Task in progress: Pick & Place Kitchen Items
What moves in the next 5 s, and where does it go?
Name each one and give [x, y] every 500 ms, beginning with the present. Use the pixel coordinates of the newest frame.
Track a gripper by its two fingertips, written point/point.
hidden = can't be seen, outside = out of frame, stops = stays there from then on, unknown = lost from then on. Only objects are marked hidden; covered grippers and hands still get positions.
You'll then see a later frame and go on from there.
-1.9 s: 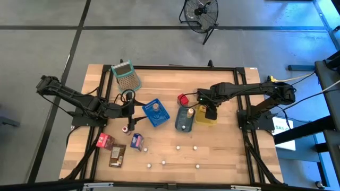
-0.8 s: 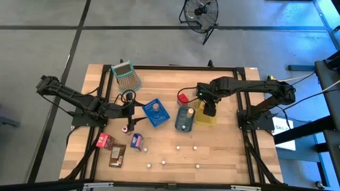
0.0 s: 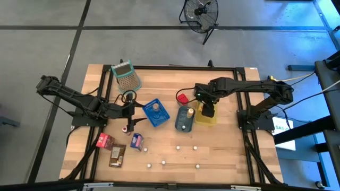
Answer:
robot's right gripper: [206, 107]/[207, 101] [205, 108]/[207, 101] [205, 108]/[207, 101] [205, 107]/[207, 100] [207, 107]/[208, 100] [209, 108]/[210, 101] [211, 108]/[213, 101] [213, 109]/[215, 102] stops

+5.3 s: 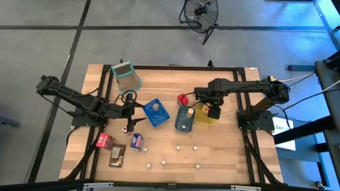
robot's left gripper: [146, 107]/[147, 118] [146, 107]/[147, 118] [146, 107]/[147, 118] [146, 107]/[147, 118] [146, 107]/[147, 118] [148, 111]/[148, 121] [153, 101]/[153, 112] [165, 94]/[162, 106] [179, 87]/[175, 97] [181, 91]/[176, 99] [183, 91]/[177, 99]
robot's right gripper: [216, 110]/[217, 103] [215, 109]/[218, 101] [218, 110]/[220, 101] [219, 110]/[221, 100] [215, 106]/[218, 97] [207, 109]/[211, 99] [203, 119]/[207, 107] [200, 128]/[203, 116] [201, 132]/[204, 119] stops

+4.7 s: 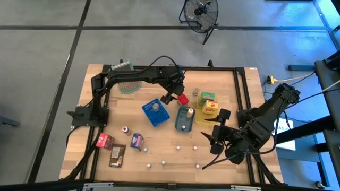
robot's left gripper: [182, 91]/[177, 99] [183, 92]/[177, 100] [183, 90]/[178, 99] [168, 91]/[166, 101] [157, 92]/[158, 103] [152, 97]/[152, 108] [150, 99]/[151, 110] stops
robot's right gripper: [201, 132]/[205, 120] [201, 132]/[205, 120] [202, 132]/[205, 120] [198, 136]/[200, 123] [188, 101]/[194, 91] [181, 90]/[187, 83] [178, 95]/[184, 89] [179, 98]/[185, 92] [179, 102]/[185, 96] stops

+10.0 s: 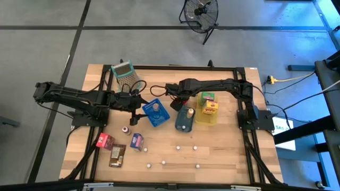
clear container with red lid: [182, 100] [180, 98] [168, 102] [165, 106] [162, 109] stops
robot's left gripper: [149, 104]/[149, 115] [149, 103]/[149, 114] [153, 99]/[153, 111] [160, 104]/[159, 116] [163, 105]/[161, 117] [164, 104]/[163, 115] [164, 104]/[163, 115] [164, 106]/[163, 113] [164, 106]/[163, 113] [166, 104]/[165, 112] [165, 106]/[165, 115]
robot's right gripper: [180, 101]/[184, 95] [179, 97]/[183, 90] [169, 103]/[172, 95] [164, 111]/[166, 103] [164, 112]/[166, 103] [164, 112]/[166, 103] [164, 112]/[166, 103] [164, 112]/[166, 103] [166, 112]/[168, 102] [173, 114]/[176, 104] [171, 117]/[173, 107]

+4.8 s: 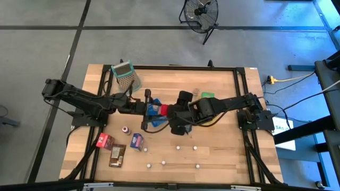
clear container with red lid: [160, 110] [161, 111] [161, 112] [161, 114] [160, 115] [161, 116] [161, 117] [161, 117] [163, 118] [166, 118] [167, 116]
robot's left gripper: [166, 106]/[165, 115] [165, 106]/[165, 115] [165, 109]/[163, 118] [164, 111]/[162, 120] [164, 112]/[162, 121] [164, 113]/[162, 122] [164, 113]/[162, 122] [164, 113]/[163, 122] [165, 109]/[164, 121] [159, 113]/[158, 125] [159, 111]/[157, 123]
robot's right gripper: [172, 116]/[174, 106] [171, 119]/[173, 108] [169, 119]/[171, 109] [165, 121]/[167, 110] [165, 120]/[166, 112] [165, 121]/[166, 112] [166, 121]/[167, 112] [166, 121]/[167, 113] [166, 121]/[168, 112] [168, 123]/[169, 114] [171, 121]/[172, 113]

